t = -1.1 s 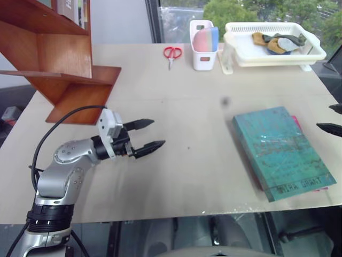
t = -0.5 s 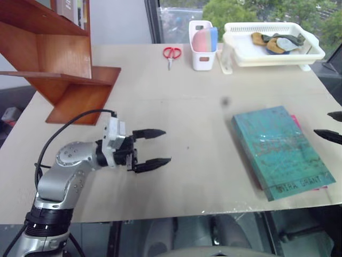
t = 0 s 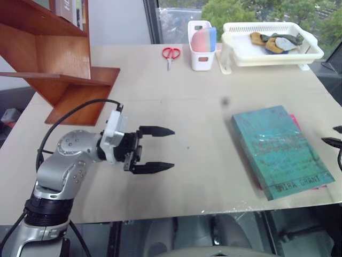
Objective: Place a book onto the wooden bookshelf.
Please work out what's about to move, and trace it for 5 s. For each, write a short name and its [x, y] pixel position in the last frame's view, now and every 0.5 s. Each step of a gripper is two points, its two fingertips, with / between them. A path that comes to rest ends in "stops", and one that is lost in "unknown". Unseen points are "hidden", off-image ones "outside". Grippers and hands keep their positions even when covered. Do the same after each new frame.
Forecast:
teal book: [279, 150] [279, 150] [274, 150] [257, 154] [259, 157] [240, 153] [216, 146] [195, 141] stops
pink book: [278, 152] [279, 153] [275, 152] [260, 155] [262, 158] [245, 154] [223, 148] [204, 143] stops
left gripper: [175, 133]/[175, 165] [180, 130]/[179, 163] [180, 131]/[180, 164] [179, 132]/[180, 164] [179, 138]/[178, 170] [175, 139]/[176, 171] [171, 139]/[172, 170] [166, 139]/[169, 169] [158, 138]/[166, 163] [144, 138]/[155, 153] [142, 141]/[152, 152]
right gripper: [332, 128]/[321, 139] [317, 140]/[314, 142] [299, 142]/[298, 144] [281, 142]/[280, 144] [299, 160]/[297, 161] [279, 158]/[277, 160] [253, 152]/[251, 153] [233, 144]/[232, 147] [248, 134]/[243, 141] [206, 135]/[205, 139] [201, 134]/[200, 139]

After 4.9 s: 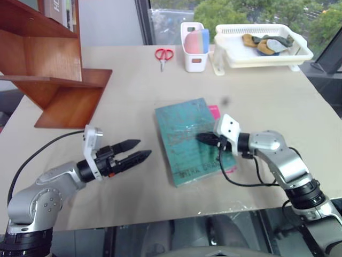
teal book: [194, 141] [197, 141] [197, 141] [195, 140] [190, 137] [150, 80] [100, 40] [46, 55] [42, 58] [40, 72] [44, 69]
left gripper: [141, 140]/[152, 151] [151, 147]/[159, 153] [166, 154]/[171, 149] [171, 152]/[176, 144] [171, 146]/[175, 141] [139, 98]/[142, 91] [87, 51]/[87, 36] [25, 65]/[22, 49] [18, 69]/[15, 52] [11, 78]/[7, 58] [29, 77]/[27, 58]
right gripper: [197, 135]/[196, 138] [221, 130]/[214, 153] [226, 134]/[217, 168] [228, 135]/[219, 170] [229, 134]/[219, 169] [227, 125]/[218, 156] [220, 118]/[213, 149] [211, 109]/[205, 140] [205, 88]/[194, 120] [202, 75]/[188, 107] [207, 81]/[193, 110]

